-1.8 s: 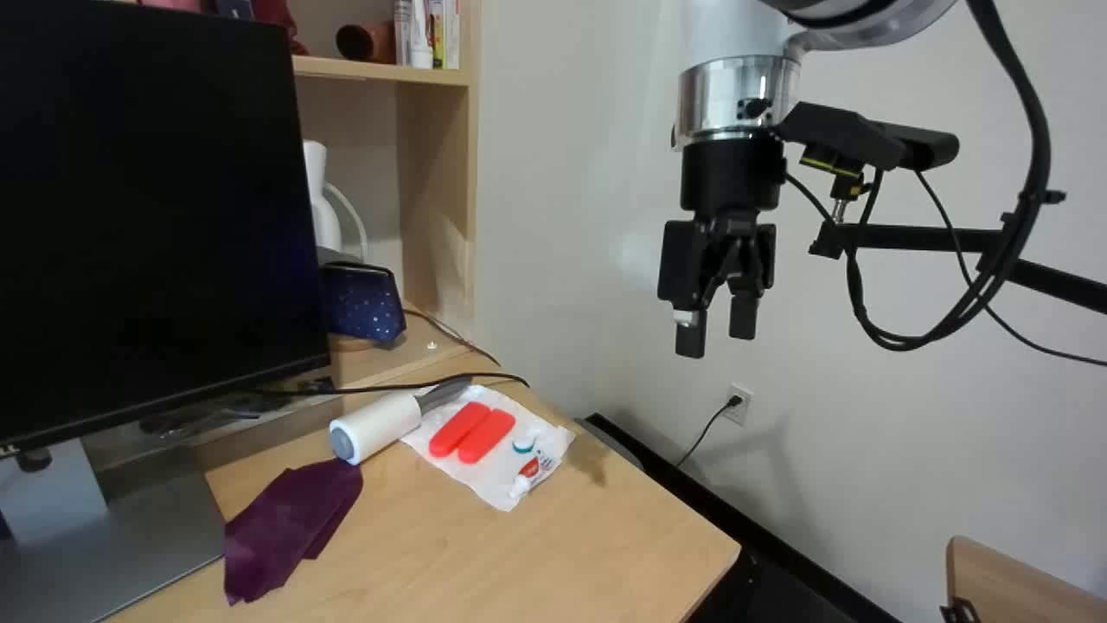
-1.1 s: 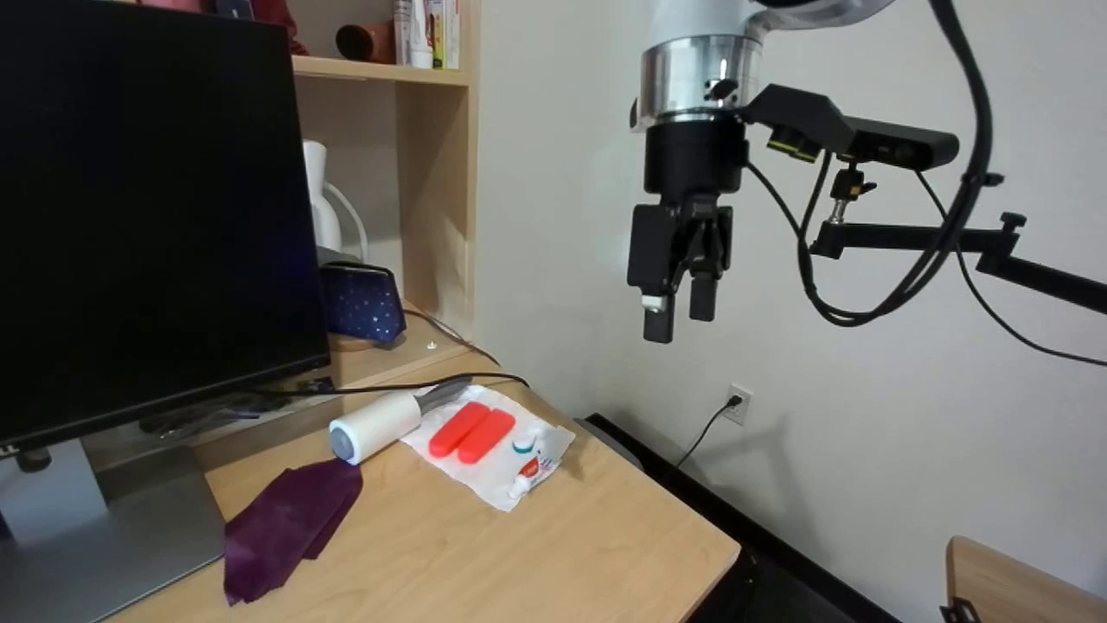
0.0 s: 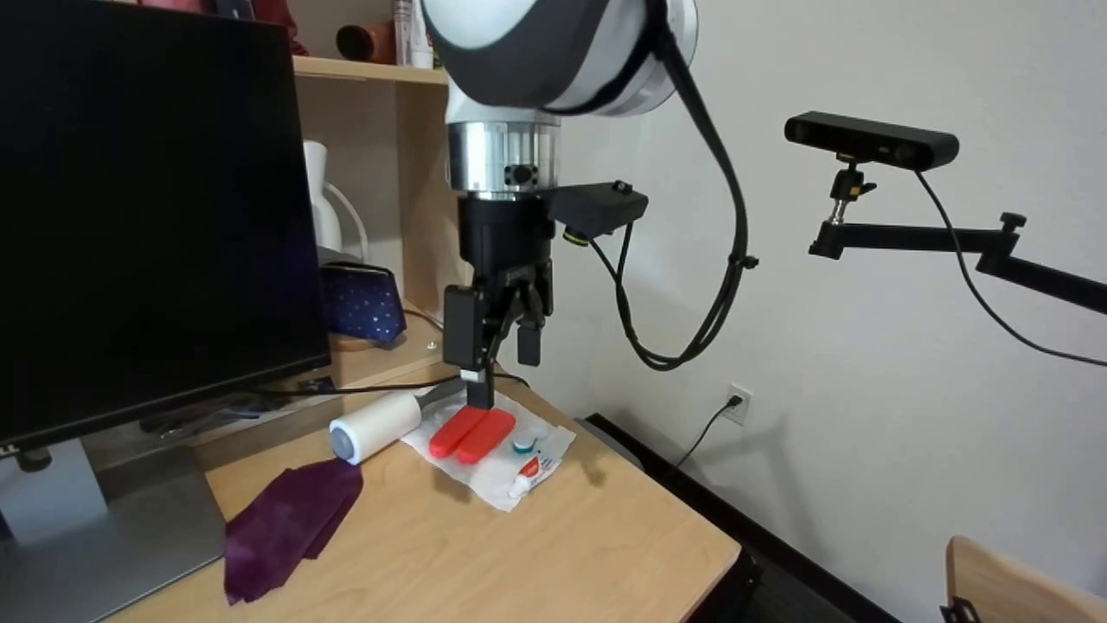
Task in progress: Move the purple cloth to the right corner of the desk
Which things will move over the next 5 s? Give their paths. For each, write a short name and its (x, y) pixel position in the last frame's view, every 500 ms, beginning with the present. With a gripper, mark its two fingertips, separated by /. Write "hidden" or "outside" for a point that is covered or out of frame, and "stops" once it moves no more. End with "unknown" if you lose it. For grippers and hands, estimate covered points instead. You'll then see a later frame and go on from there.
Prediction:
gripper: (530, 365)/(484, 404) (466, 393)/(413, 436) (395, 449)/(340, 505) (371, 460)/(318, 520) (343, 475)/(293, 540) (323, 481)/(282, 551) (305, 484)/(267, 555) (300, 489)/(265, 561) (297, 493)/(263, 565) (278, 498)/(242, 570) (268, 518)/(247, 558)

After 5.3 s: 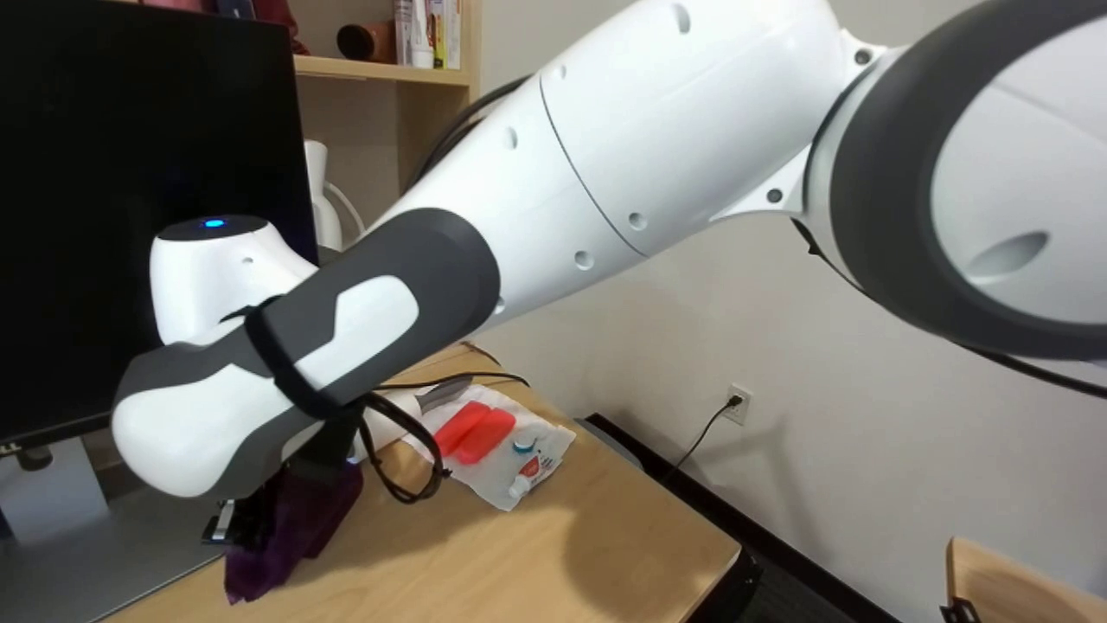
purple cloth: (289, 524) (289, 524) (290, 526) (290, 529) (291, 529) (288, 523) (269, 498) (260, 551) stops
white lint roller: (389, 421) (389, 421) (389, 421) (388, 421) (386, 425) (381, 432) (367, 440) stops
gripper: (267, 532)/(259, 547) (271, 528)/(260, 550) (297, 496)/(267, 552) (323, 494)/(286, 563) (324, 513)/(298, 559) (312, 534)/(305, 546) (284, 492)/(281, 496) (253, 374)/(250, 378) (286, 375)/(268, 395) (315, 449)/(273, 501) (322, 510)/(271, 572)

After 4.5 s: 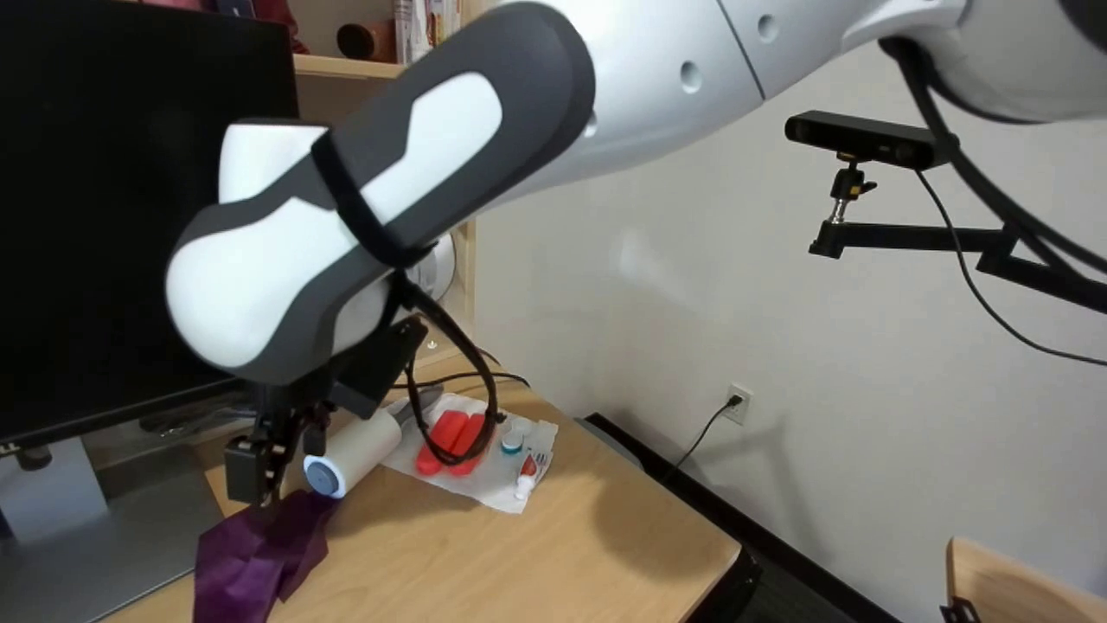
purple cloth: (259, 556) (259, 556) (259, 556) (259, 556) (259, 556) (259, 556) (260, 555) (262, 554) (263, 553) (260, 543) (248, 506)
white lint roller: (367, 443) (367, 443) hidden hidden hidden hidden (355, 440) (355, 440) (355, 440) (353, 439) (344, 445)
gripper: (316, 453)/(272, 507) (320, 511)/(269, 573) (291, 504)/(241, 565) (284, 504)/(236, 569) (291, 499)/(246, 570) (271, 519)/(222, 599) (297, 538)/(259, 614) (295, 557)/outside (291, 571)/(277, 608) (284, 574)/(280, 583) (256, 510)/(252, 518)

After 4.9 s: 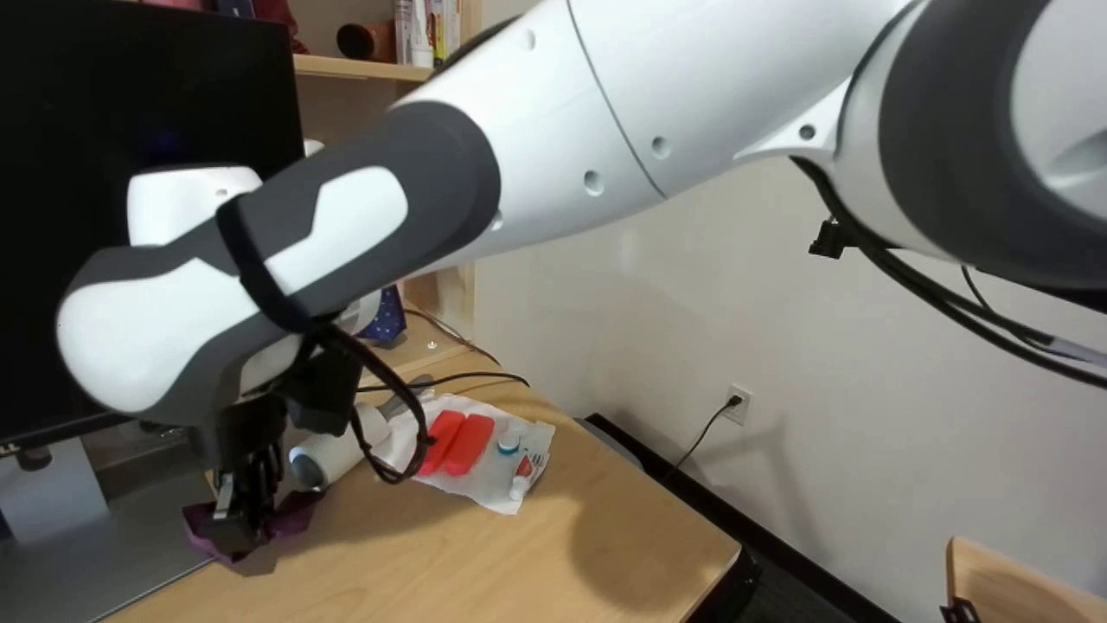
purple cloth: (249, 523) (245, 461) (250, 402) (311, 366) (370, 337) (373, 329) (369, 320) (377, 313) (369, 308) (387, 312) (419, 376)
white lint roller: (351, 438) (324, 463) (304, 482) (332, 457) (370, 421) (378, 415) (372, 423) (365, 450) stops
white paper napkin: (467, 452) (435, 459) (408, 465) (422, 455) (446, 441) (450, 439) (446, 437) stops
red plastic case: (451, 445) (418, 451) (391, 455) (406, 442) (435, 424) (440, 423) (435, 422) stops
small toothpaste tube: (524, 472) (494, 477) (469, 481) (468, 476) (466, 470) (468, 467) (471, 463) stops
small teal and white container: (507, 443) (473, 449) (444, 453) (454, 448) (471, 439) (474, 437) (471, 434) stops
gripper: (265, 535)/(262, 543) (239, 435)/(235, 443) (277, 379)/(273, 387) (331, 345)/(326, 352) (398, 317)/(392, 323) (398, 311)/(392, 316) (384, 300)/(378, 305) (408, 293)/(403, 298) (379, 284)/(374, 289) (410, 280)/(404, 283) (438, 338)/(432, 342)

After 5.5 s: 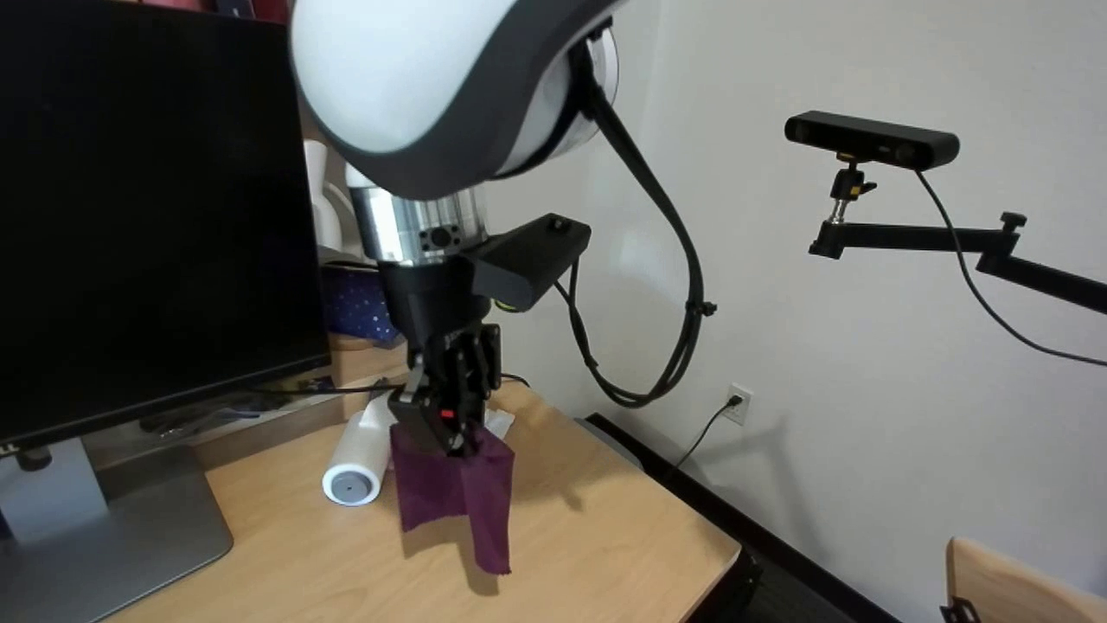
purple cloth: (458, 486) (467, 493) (521, 467) (607, 460) (637, 473) (648, 494) (659, 510) (669, 526) stops
gripper: (473, 447)/(467, 454) (480, 460)/(475, 468) (535, 440)/(529, 446) (632, 437)/(626, 441) (648, 453)/(642, 457) (679, 487)/(673, 491) (699, 506)/(680, 519) (693, 467)/(650, 493) (657, 418)/(603, 449) (653, 443)/(592, 476) (653, 446)/(591, 479)

